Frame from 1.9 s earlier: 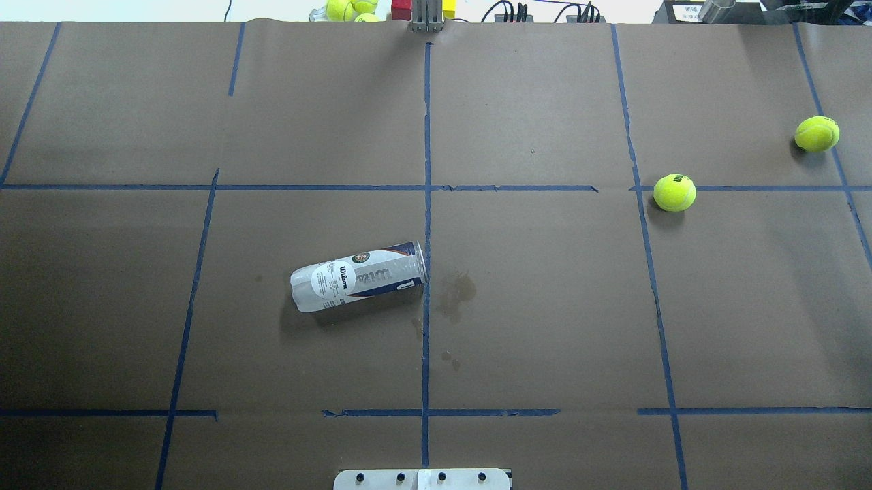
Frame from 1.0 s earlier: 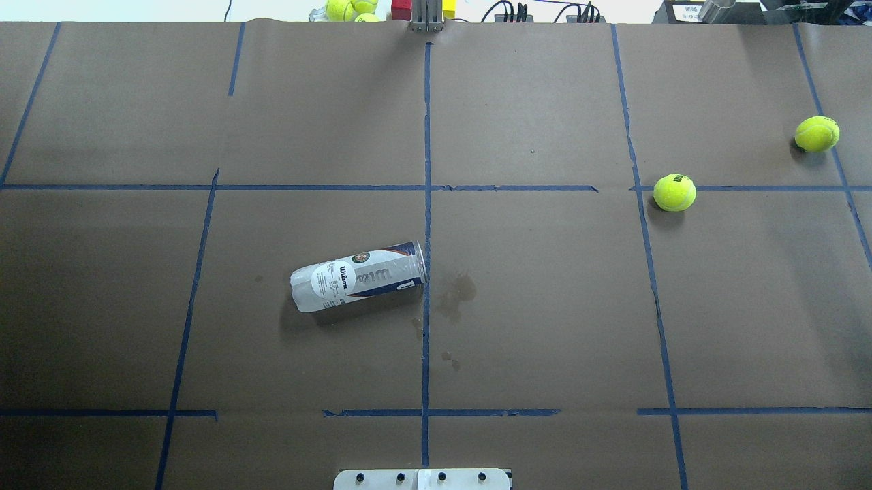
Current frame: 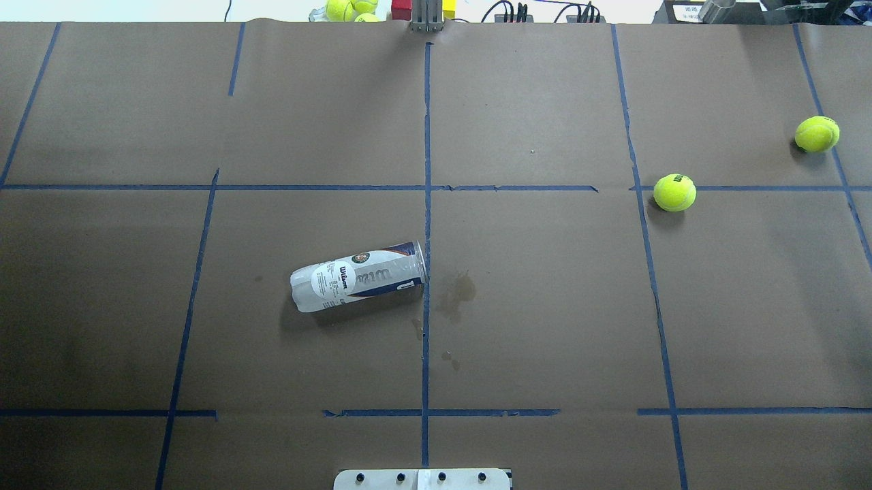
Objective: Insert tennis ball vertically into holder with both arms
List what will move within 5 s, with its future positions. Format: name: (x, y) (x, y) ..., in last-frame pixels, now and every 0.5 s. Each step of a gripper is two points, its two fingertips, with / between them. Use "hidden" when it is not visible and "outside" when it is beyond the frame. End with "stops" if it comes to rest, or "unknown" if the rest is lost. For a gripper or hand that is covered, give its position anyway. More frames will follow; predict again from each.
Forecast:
robot's left gripper: outside (41, 174)/(77, 197) (241, 197)/(268, 233) (345, 213)/(367, 257) (381, 213)/(395, 262) (399, 225)/(410, 274) (404, 241)/(411, 291) (401, 243)/(409, 293) (396, 246)/(407, 294) stops

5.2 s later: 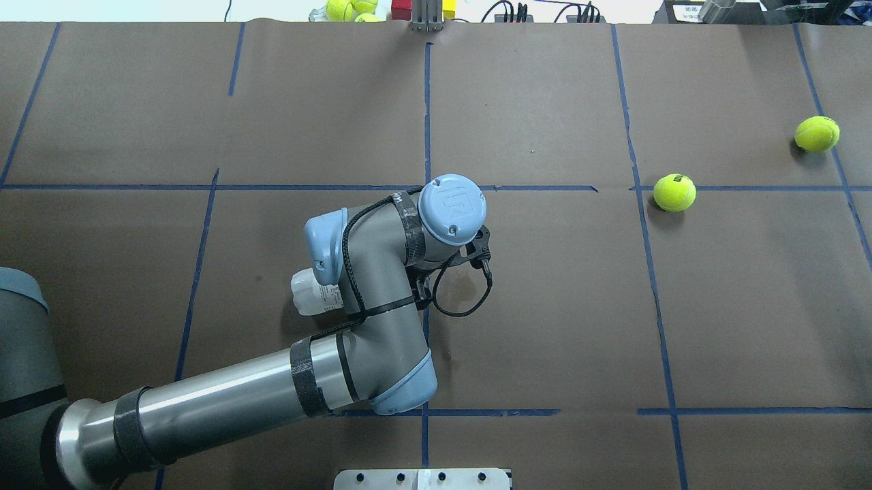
clear tennis ball can: (358, 279) (366, 270) (386, 252) (426, 217) (448, 185) (432, 191) (429, 210) (433, 219) stops
robot's left gripper: (393, 253)/(403, 298) (396, 255)/(404, 290) (416, 230)/(425, 262) (449, 176)/(468, 207) (461, 146)/(484, 178) (435, 155)/(455, 186) (431, 178)/(450, 208) (435, 188)/(454, 218) stops
robot's right gripper: outside outside outside outside outside (759, 156)/(810, 147) (698, 158)/(748, 151) (669, 161)/(718, 157) (653, 186)/(700, 181) (651, 198)/(696, 192) (648, 191)/(681, 187)

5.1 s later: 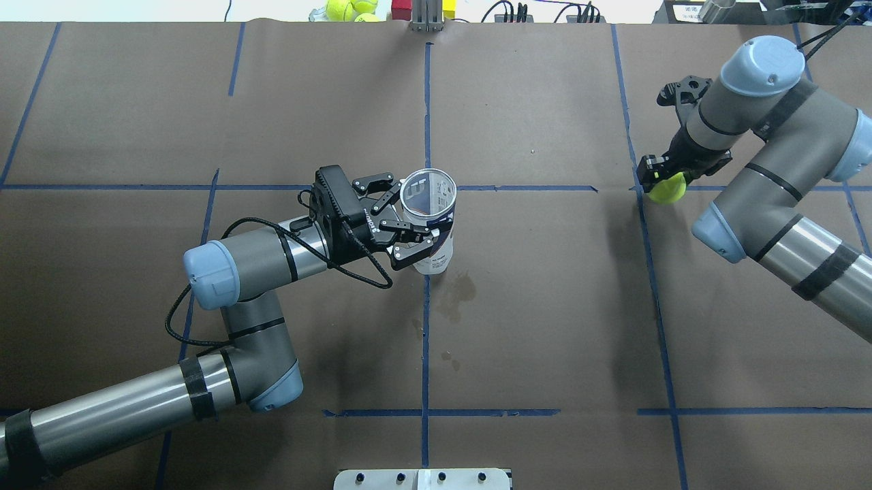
clear tennis ball can: (429, 222) (429, 226) (432, 231) (433, 235) (433, 237) (433, 237) (433, 237) (433, 237) (437, 245) stops
yellow tennis ball: (665, 184) (603, 139) (505, 153) (449, 174) (434, 196) hidden hidden hidden (437, 259) stops
robot's left gripper: (431, 189)/(451, 220) (430, 195)/(450, 226) (432, 200)/(452, 233) (432, 202)/(453, 237) (433, 203)/(455, 238) (433, 203)/(455, 238) (432, 203)/(454, 239) (430, 203)/(454, 242) (436, 218)/(463, 264) (442, 220)/(470, 266) (443, 217)/(470, 264)
robot's right gripper: (644, 187)/(676, 183) (579, 142)/(613, 141) (484, 146)/(523, 156) (418, 164)/(461, 179) (406, 190)/(449, 202) (409, 191)/(457, 205) (421, 172)/(481, 192) (563, 128)/(617, 141) (650, 114)/(703, 118) (728, 120)/(780, 117) (769, 127)/(817, 120)

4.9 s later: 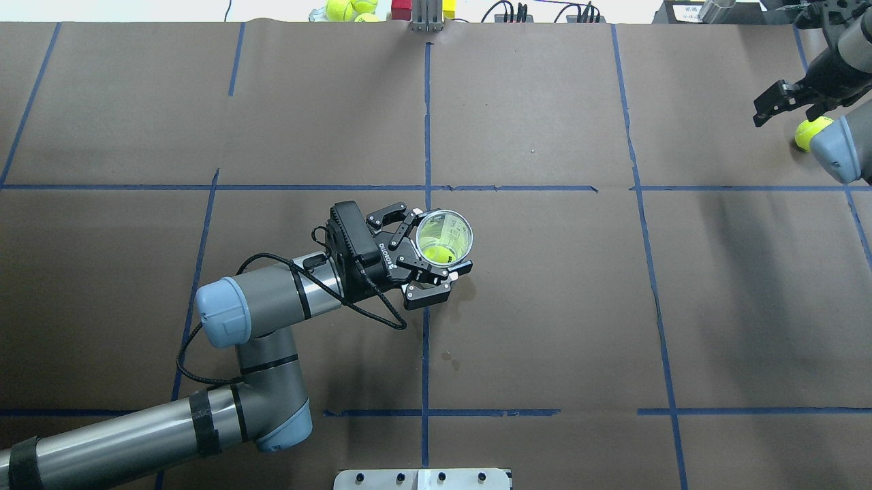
yellow tennis ball: (816, 133) (816, 133) (816, 133) (816, 133) (816, 133) (819, 133) (823, 133) (791, 113) (757, 92) (658, 115) (510, 171)
robot's left gripper: (443, 217)/(471, 264) (440, 212)/(468, 259) (438, 206)/(466, 253) (438, 206)/(466, 252) (438, 206)/(466, 252) (437, 205)/(466, 251) (436, 202)/(465, 248) stops
robot's right gripper: (758, 124)/(807, 118) (797, 138)/(843, 129) (810, 145)/(856, 134) (809, 142)/(854, 132) (811, 140)/(858, 131) (802, 147)/(847, 136) (798, 144)/(843, 132) (805, 138)/(839, 129) (762, 104)/(794, 98) (640, 105)/(673, 111) (481, 165)/(522, 177)

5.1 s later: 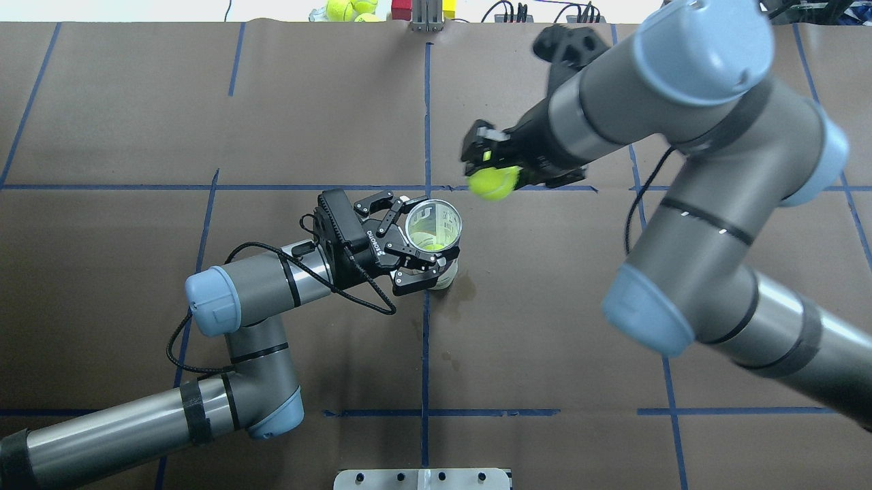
yellow tennis ball: (493, 177) (462, 191) (439, 213) (434, 239) stops
robot's left gripper: (430, 204)/(458, 250) (430, 204)/(459, 250) (431, 204)/(459, 250) (430, 203)/(459, 249) (417, 202)/(445, 248) (384, 207)/(411, 256) (341, 179)/(370, 227) (275, 103)/(313, 139) (175, 78)/(216, 105) (66, 68)/(113, 92) outside/(4, 86)
robot's right gripper: (469, 170)/(511, 182) (424, 188)/(467, 200) (416, 200)/(459, 210) (407, 201)/(469, 216) (422, 183)/(483, 200) (455, 157)/(514, 174) (522, 125)/(579, 139) (647, 94)/(703, 97) (765, 90)/(821, 89) (853, 88)/outside outside

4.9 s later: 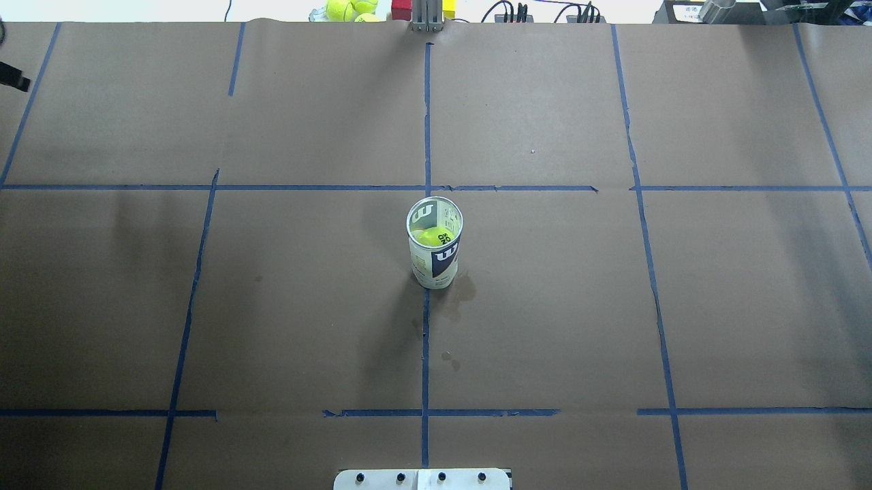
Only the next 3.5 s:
robot's left gripper: outside/(24, 86) outside outside outside outside outside outside outside
robot's right gripper: outside outside outside (871, 128)/outside outside outside outside outside

